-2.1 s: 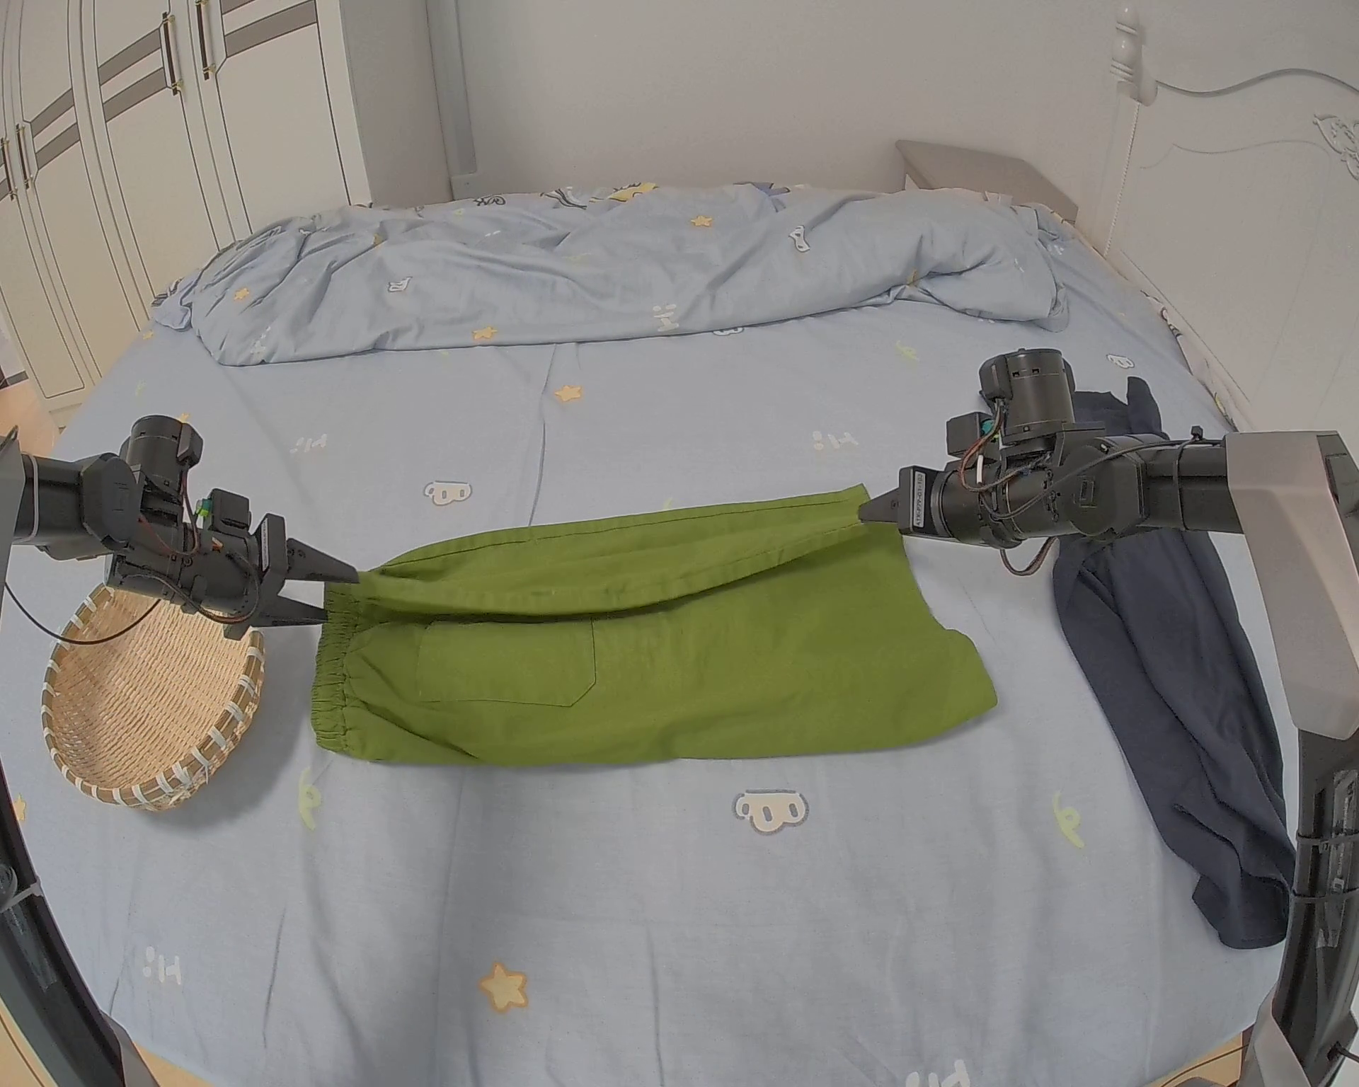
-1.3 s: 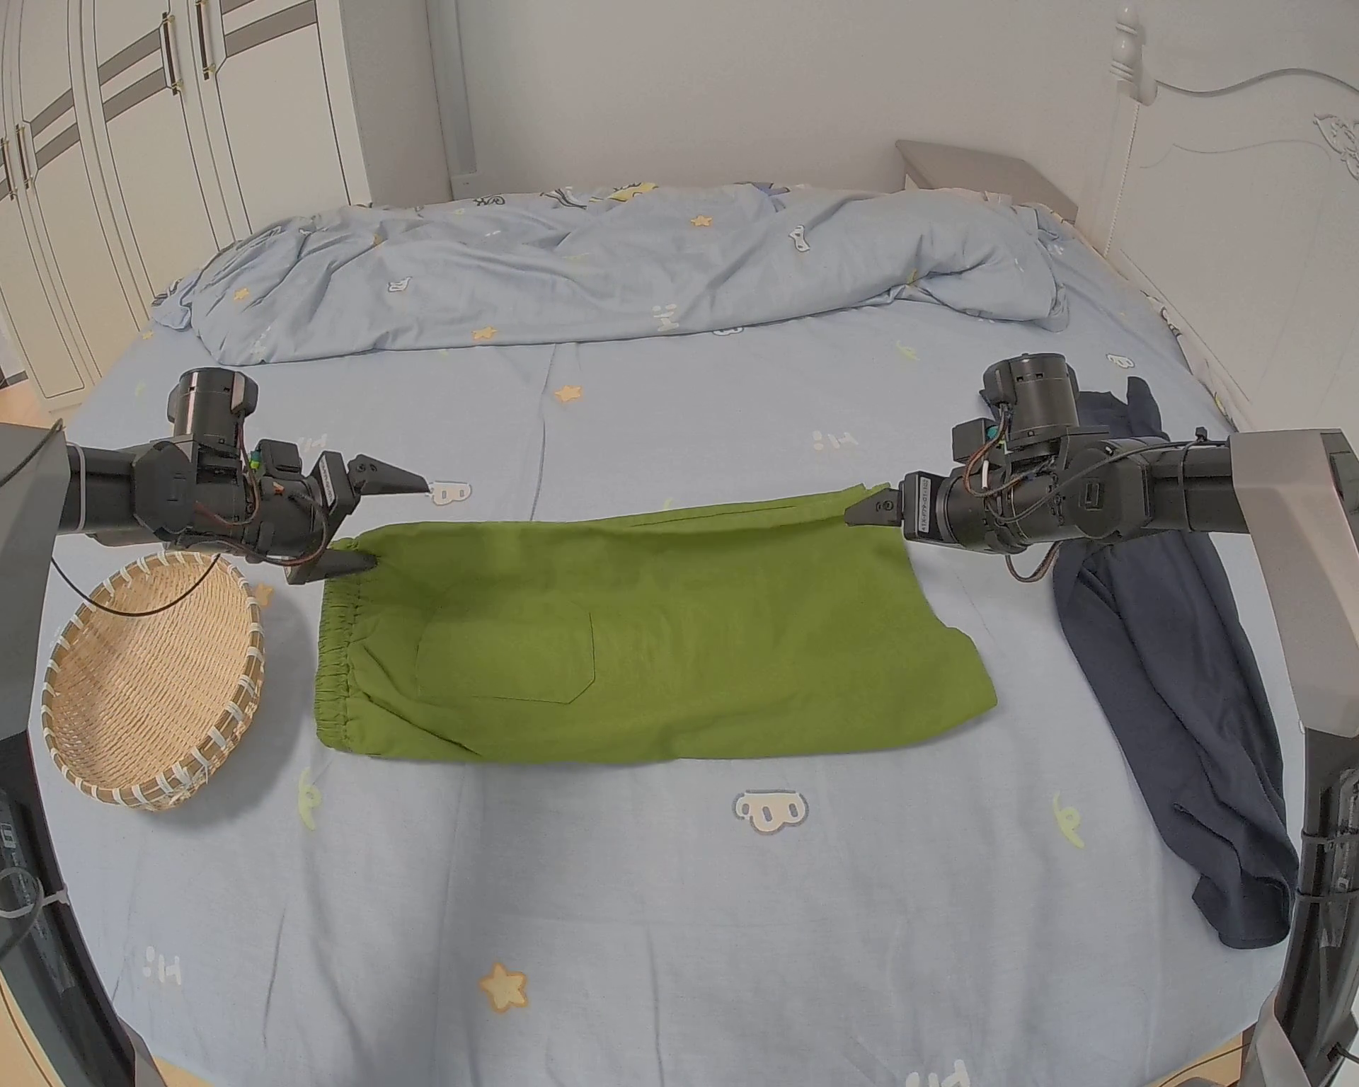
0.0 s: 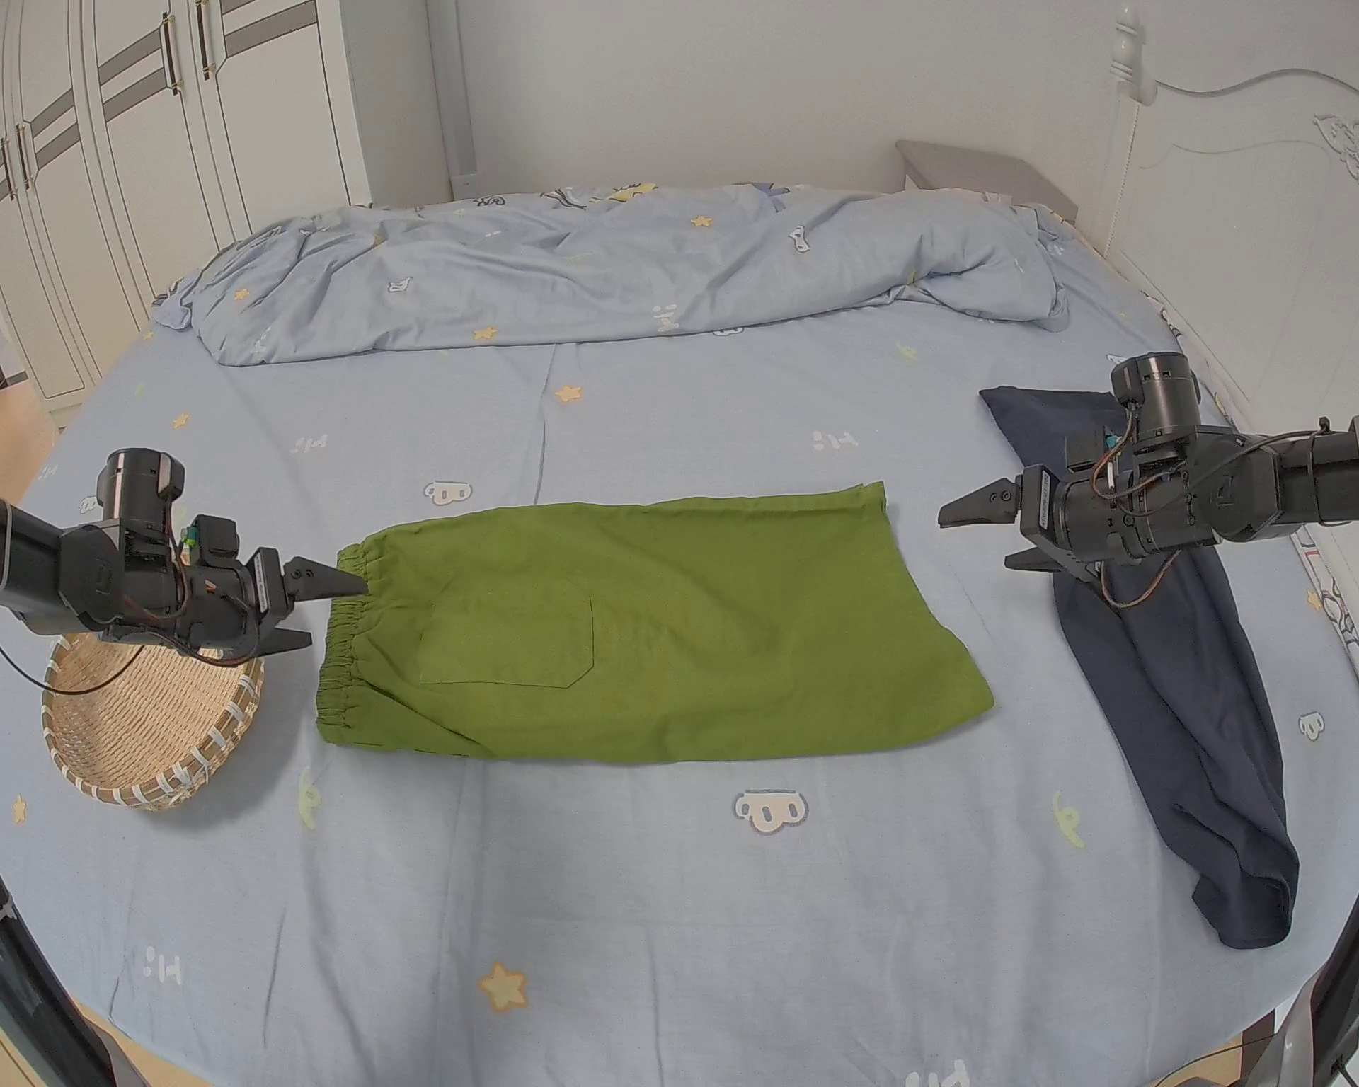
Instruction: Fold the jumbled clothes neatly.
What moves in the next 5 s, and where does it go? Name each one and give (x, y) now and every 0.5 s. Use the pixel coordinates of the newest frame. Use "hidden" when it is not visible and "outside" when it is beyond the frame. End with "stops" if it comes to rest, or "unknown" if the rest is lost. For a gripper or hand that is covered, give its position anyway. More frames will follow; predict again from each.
green shorts: (650, 628) (650, 628) (650, 628) (647, 628) (643, 628) (633, 622) (630, 623) (629, 626) (634, 643) (653, 727) (668, 848)
robot's left gripper: (316, 610) (345, 633) (350, 642) (361, 641) (360, 637) (352, 599) (347, 601) (347, 604) (349, 615) (336, 688) (321, 842)
robot's right gripper: (998, 538) (1005, 539) (1002, 541) (1001, 541) (1001, 547) (977, 605) (935, 653) (931, 667) (942, 660) (998, 737) (1051, 904)

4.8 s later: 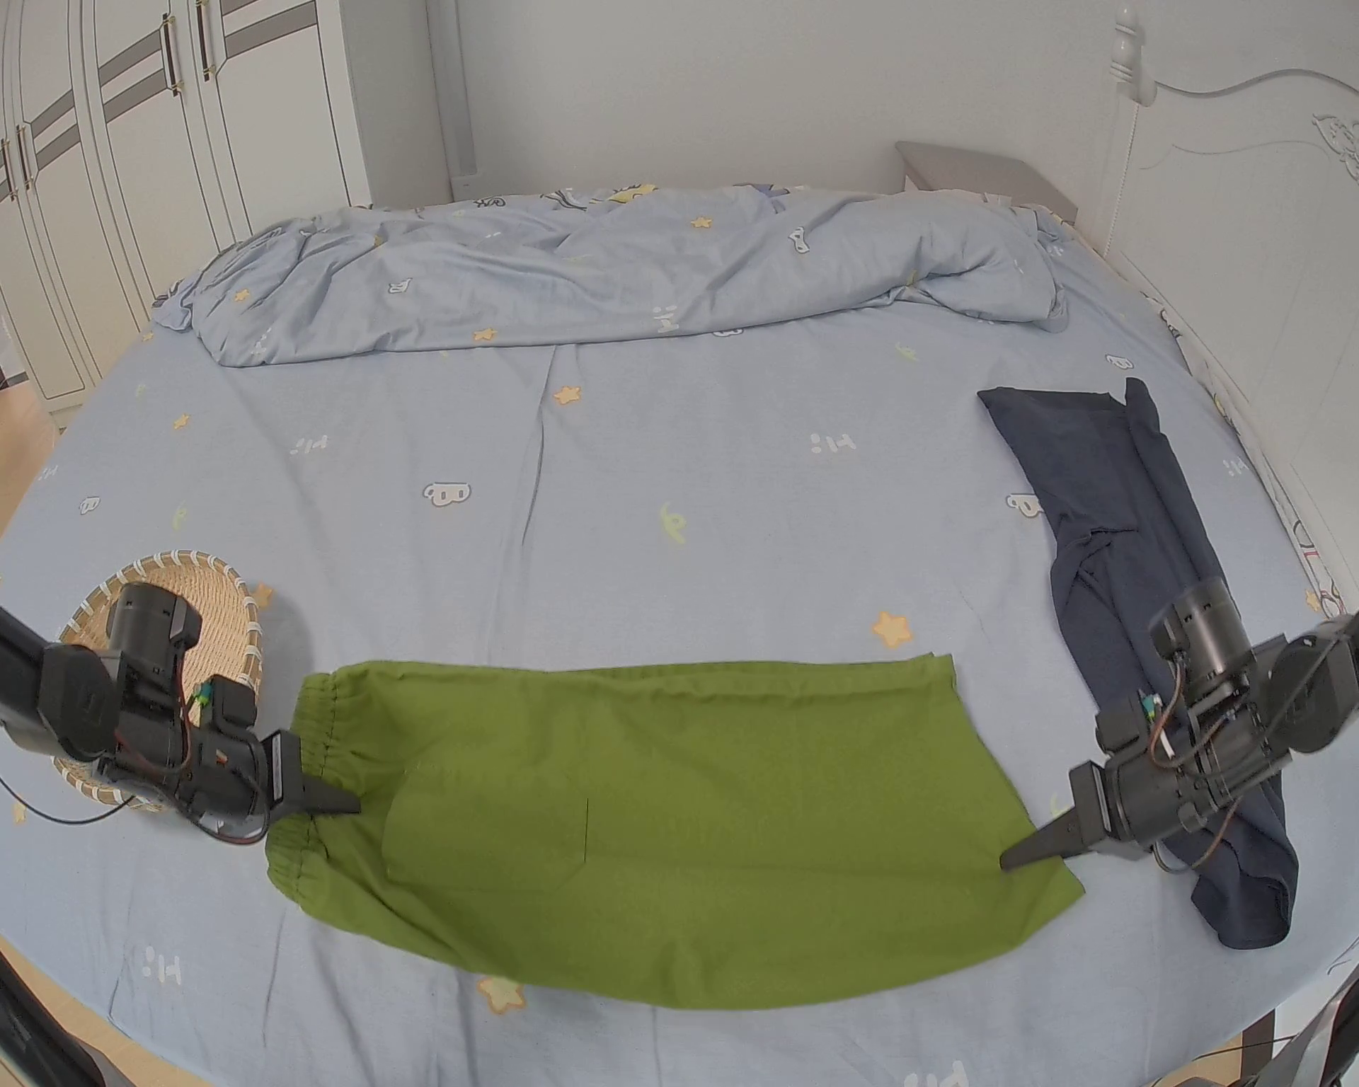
green shorts: (667, 822) (671, 887) (624, 885) (597, 883) (649, 882) (701, 882) (746, 885) (761, 903) stops
robot's left gripper: (326, 797) (321, 854) (303, 839) (231, 810) (269, 786) (467, 780) (723, 830) (854, 808) (669, 803) (565, 845) (629, 895)
robot's right gripper: (1035, 848) (1053, 924) (1050, 897) (1059, 805) (1058, 805) (1056, 807) (1049, 817) (1049, 818) (1037, 805) (1031, 756) (1057, 728)

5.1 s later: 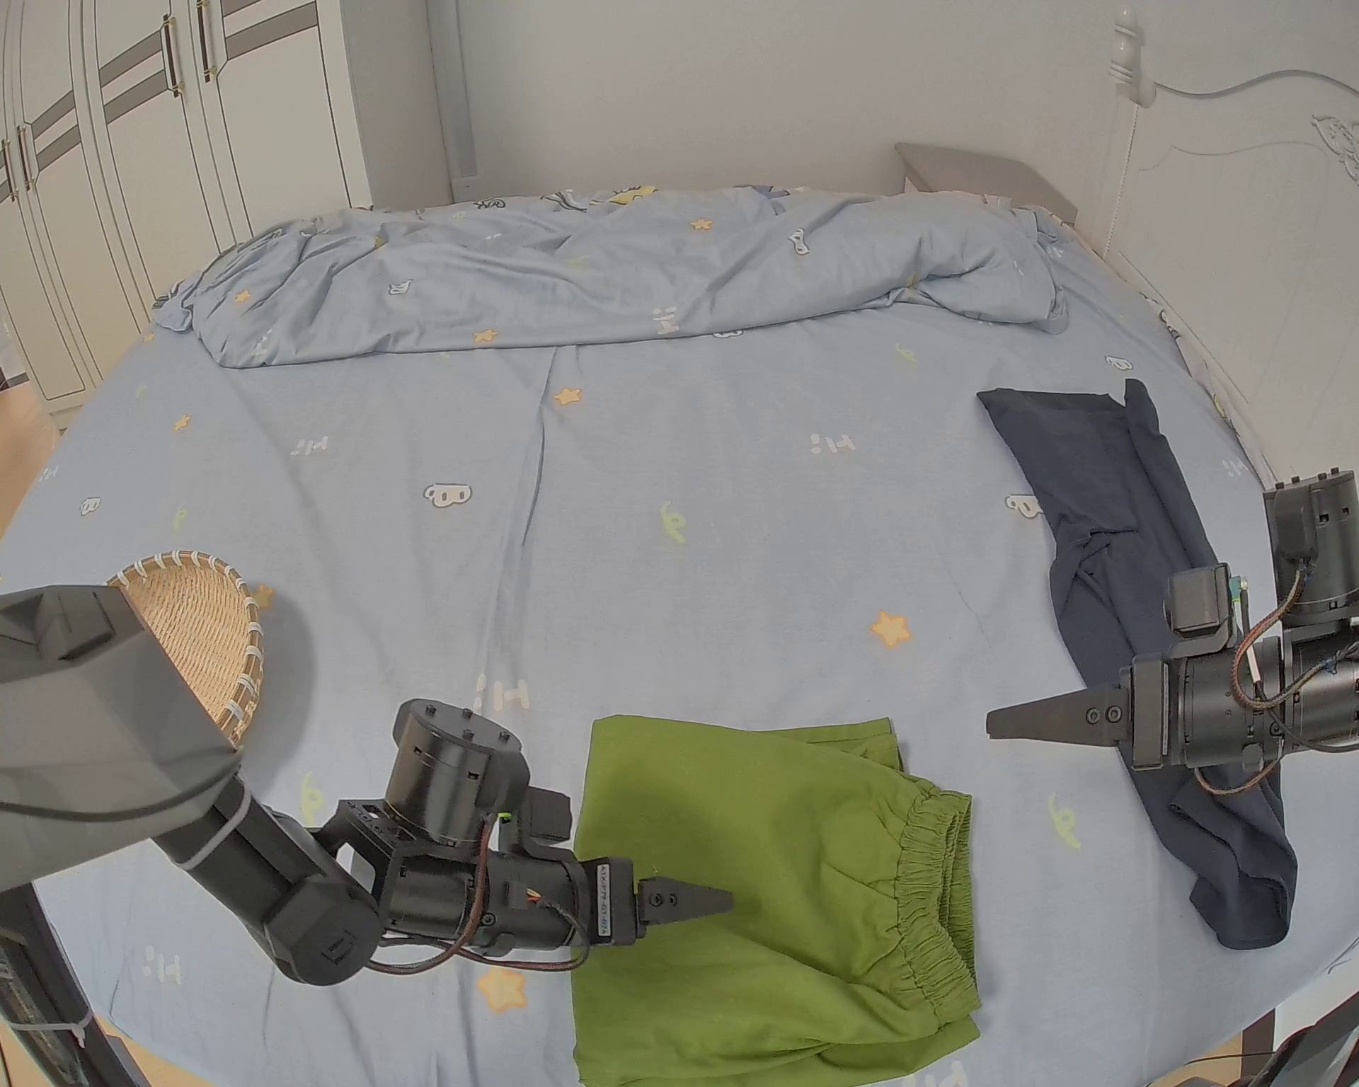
green shorts: (764, 907) (773, 909) (669, 882) (565, 855) (503, 839) (496, 824) (466, 780) (415, 736) (364, 691) (328, 670) (321, 679)
robot's left gripper: (650, 901) (672, 921) (581, 883) (451, 776) (448, 776) (455, 782) (434, 712) (294, 541) (273, 593) (257, 705) (263, 710)
robot's right gripper: (1061, 725) (1066, 721) (1058, 710) (1038, 741) (1032, 751) (1032, 753) (1029, 756) stops

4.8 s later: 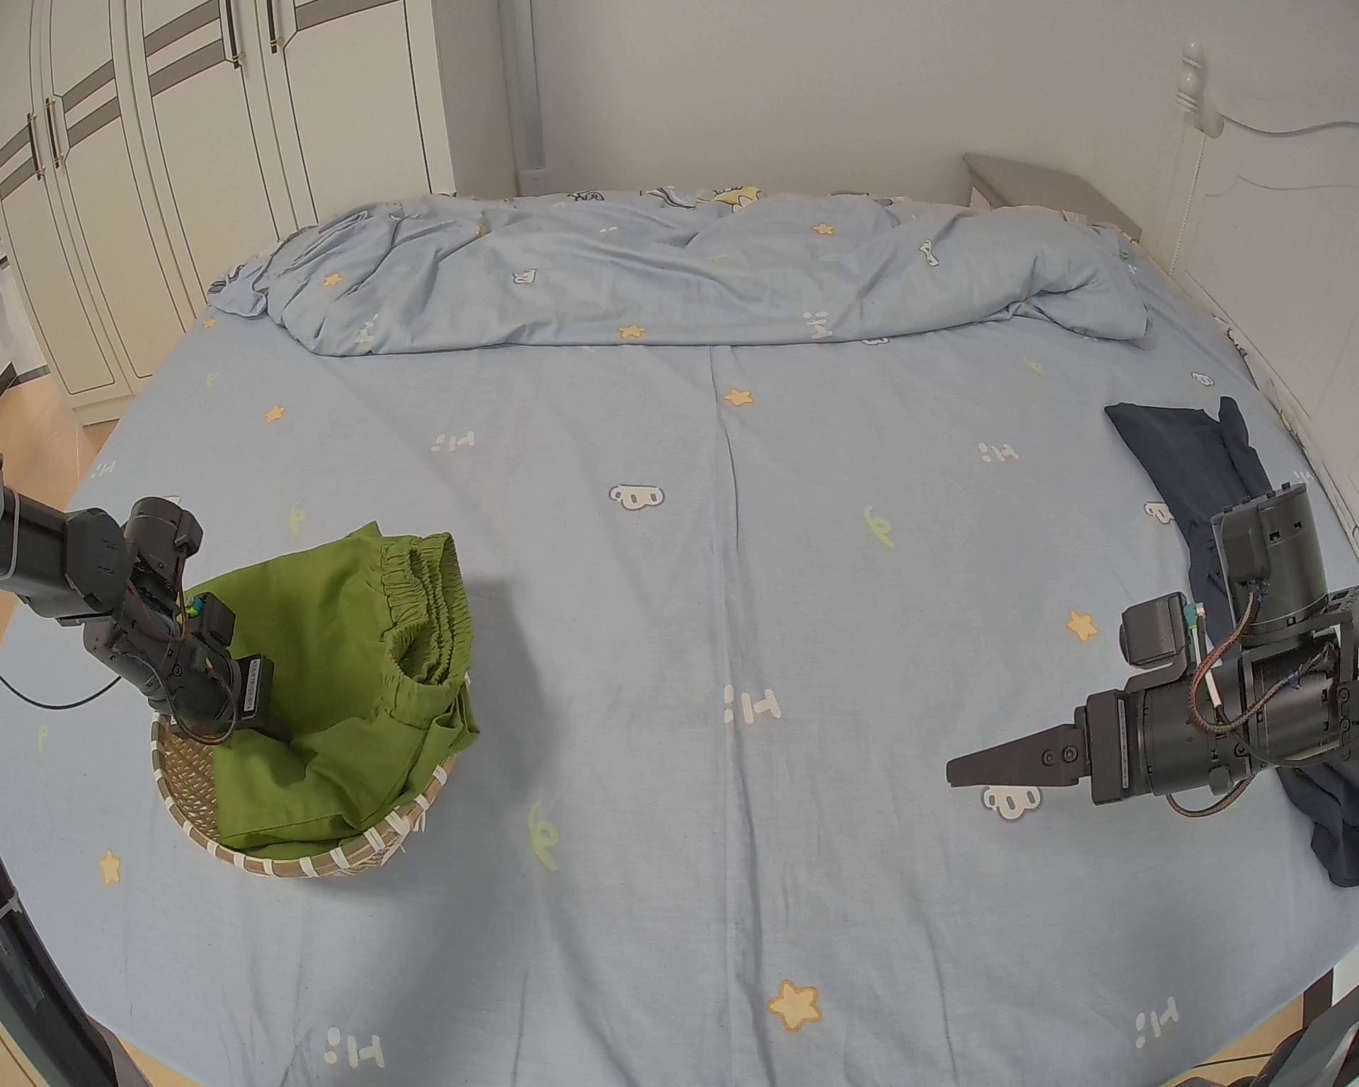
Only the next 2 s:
robot's left gripper: (270, 724) (232, 679) (173, 682) (98, 895) (157, 1059)
robot's right gripper: (1025, 766) (1026, 764) (1108, 746) (1311, 840) (1351, 914)

